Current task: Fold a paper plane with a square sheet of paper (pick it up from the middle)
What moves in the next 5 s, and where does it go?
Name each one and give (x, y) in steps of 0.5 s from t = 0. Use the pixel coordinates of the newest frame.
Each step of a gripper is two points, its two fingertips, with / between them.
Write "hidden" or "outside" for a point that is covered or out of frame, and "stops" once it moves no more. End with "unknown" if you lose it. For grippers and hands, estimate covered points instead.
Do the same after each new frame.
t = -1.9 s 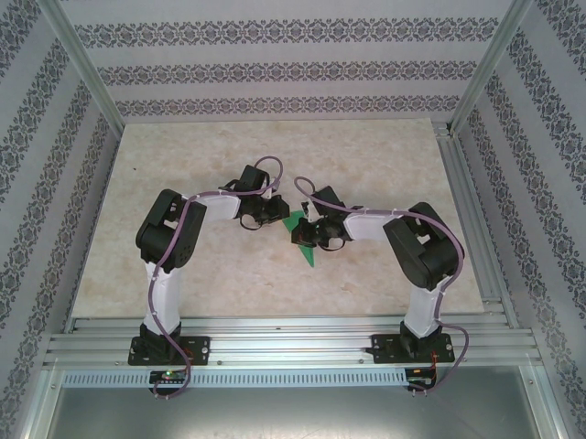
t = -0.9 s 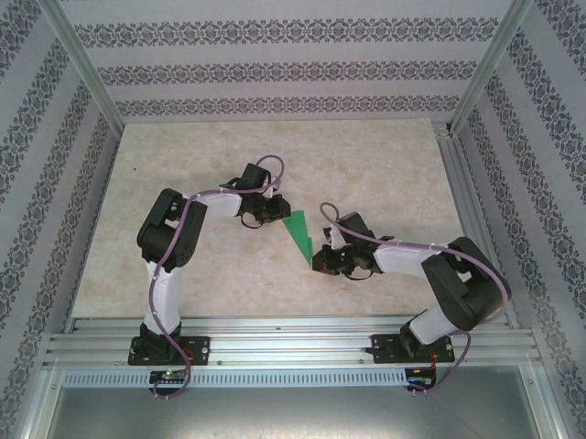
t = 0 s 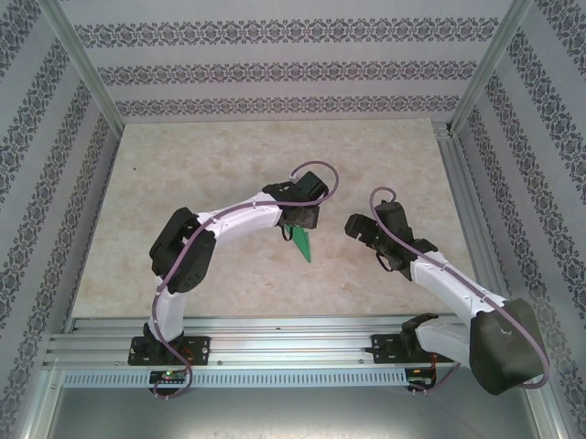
green paper plane: (297, 229) (297, 229) (295, 226) (295, 211) (295, 213) (296, 229) (294, 231) stops
robot's left gripper: (286, 214)/(308, 218) (285, 225)/(297, 228) (287, 228)/(288, 228) (285, 200)/(285, 200) (289, 214)/(290, 214) (285, 228)/(285, 228) stops
robot's right gripper: (351, 224)/(375, 235) (357, 224)/(380, 236) (357, 226)/(379, 238) (351, 222)/(371, 234) (334, 218)/(351, 227) (302, 224)/(314, 228) (292, 225)/(303, 228) (289, 233)/(300, 236) (285, 239)/(297, 242) (283, 241)/(297, 245) (280, 243)/(294, 246)

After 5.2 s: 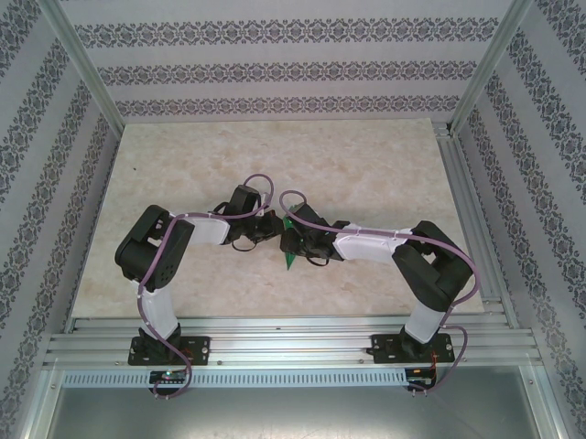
green paper plane: (292, 234) (292, 234) (292, 233) (293, 233) (294, 233) (294, 231) (293, 230) (297, 212) (301, 190) stops
robot's left gripper: (284, 231)/(285, 230) (282, 231)/(285, 229) (265, 225)/(272, 221) (251, 226)/(263, 220) (224, 223)/(246, 211) (219, 227)/(243, 214) (219, 228)/(243, 215) (215, 230)/(243, 218) (209, 230)/(237, 218) (209, 231)/(237, 219) (205, 227)/(234, 215)
robot's right gripper: (284, 245)/(294, 247) (292, 242)/(295, 243) (290, 240)/(297, 240) (292, 242)/(299, 242) (295, 243)/(297, 243) (292, 243)/(297, 243) (292, 244)/(296, 243) (298, 224)/(298, 224) (300, 203)/(302, 203) (297, 208)/(301, 207) (290, 193)/(307, 193)

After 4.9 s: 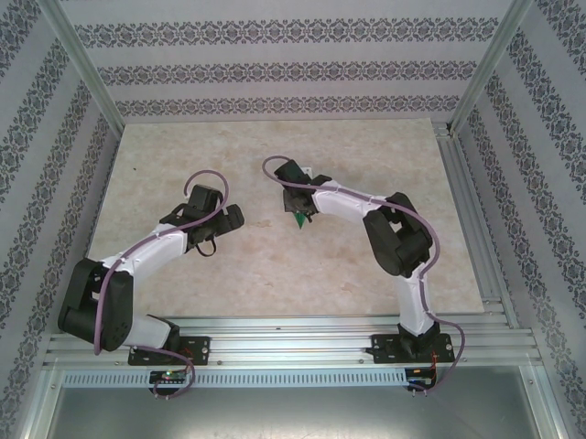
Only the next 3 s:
robot's left gripper: (207, 230)/(236, 218) (192, 210)/(223, 199) (152, 215)/(185, 204) (158, 212)/(190, 207) (171, 203)/(203, 203) (177, 202)/(208, 204) (177, 202)/(208, 204)
robot's right gripper: (292, 203)/(306, 203) (308, 166)/(340, 169) (399, 184)/(432, 196) (399, 196)/(432, 205) (394, 188)/(426, 195) stops

